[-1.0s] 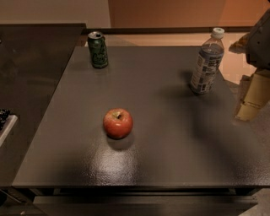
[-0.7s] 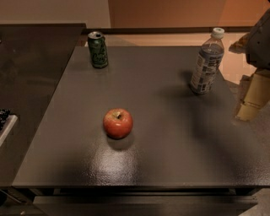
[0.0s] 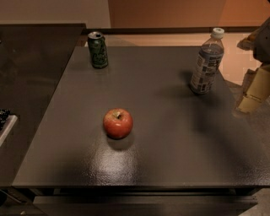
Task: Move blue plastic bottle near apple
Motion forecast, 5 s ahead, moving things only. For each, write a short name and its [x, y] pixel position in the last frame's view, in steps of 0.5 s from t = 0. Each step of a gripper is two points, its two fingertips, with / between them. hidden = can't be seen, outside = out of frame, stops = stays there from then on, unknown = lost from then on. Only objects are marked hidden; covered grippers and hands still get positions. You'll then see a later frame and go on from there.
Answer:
clear plastic water bottle: [208, 64] [208, 64] [208, 64] [208, 64] [208, 64] [208, 64] [208, 64] [207, 64] [205, 64] [201, 65] [193, 68]
robot gripper: [237, 114]/[238, 46] [235, 105]/[241, 44] [232, 97]/[245, 42] [226, 94]/[241, 42] [220, 91]/[235, 43] [213, 87]/[229, 43] [208, 84]/[223, 42] [203, 80]/[215, 47] [198, 75]/[207, 52] [195, 77]/[204, 53] [189, 82]/[198, 56]

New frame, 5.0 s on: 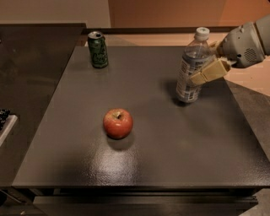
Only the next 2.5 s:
clear plastic water bottle: [193, 68] [184, 75] [173, 83] [165, 89] [159, 95] [155, 95]
robot gripper: [189, 82]/[198, 56] [180, 90]/[188, 61] [170, 99]/[177, 68] [163, 105]/[169, 75] [157, 111]/[162, 80] [154, 111]/[158, 81]

